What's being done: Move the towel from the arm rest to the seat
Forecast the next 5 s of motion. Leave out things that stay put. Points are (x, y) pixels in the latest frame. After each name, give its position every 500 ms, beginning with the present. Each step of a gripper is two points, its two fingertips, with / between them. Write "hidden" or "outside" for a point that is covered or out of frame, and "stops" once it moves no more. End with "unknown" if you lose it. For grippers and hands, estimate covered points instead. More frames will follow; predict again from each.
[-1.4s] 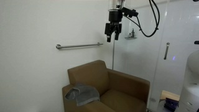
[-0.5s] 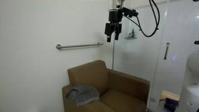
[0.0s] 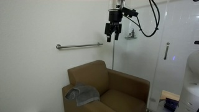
gripper: (116, 40)/(109, 42) (104, 31)/(95, 33) (92, 33)/(83, 33) (85, 40)/(76, 40) (84, 40)/(76, 40) (84, 54)/(76, 55) (85, 67)/(77, 69) (81, 76)/(74, 79) (80, 84)/(72, 88) (81, 87)/(73, 91) (82, 89)/(74, 93)

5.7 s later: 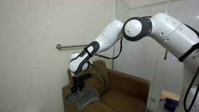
gray towel: (83, 96) (83, 97) (83, 97) (84, 97) (89, 96) (103, 92) (108, 90) (108, 89) (106, 89) (106, 89) (109, 90)
gripper: (81, 93)/(76, 96) (80, 95)/(79, 96) (79, 96)/(78, 97) (79, 93)/(78, 93) (89, 91)/(88, 91) (103, 82)/(102, 82) (109, 77)/(109, 77) (107, 76)/(107, 76) (107, 76)/(107, 76) (107, 77)/(106, 77) (109, 76)/(108, 76)

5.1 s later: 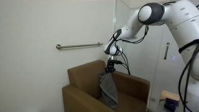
gray towel: (109, 90) (110, 94) (111, 98) (111, 100) (111, 100) (112, 101) (113, 101) (113, 101) (112, 101) (111, 102) (110, 103)
gripper: (109, 77)/(108, 76) (110, 83)/(110, 83) (109, 89)/(109, 89) (108, 91)/(107, 91) (111, 92)/(110, 92) (114, 96)/(113, 95) (116, 95)/(115, 94) (117, 95)/(115, 94) (119, 95)/(113, 93) (119, 92)/(112, 90) (119, 87)/(111, 85)

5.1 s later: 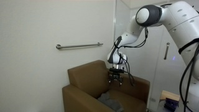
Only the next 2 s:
gripper: (119, 87)/(111, 85) (124, 82)/(115, 82) (126, 77)/(117, 80) (124, 74)/(117, 79) (121, 73)/(116, 77)

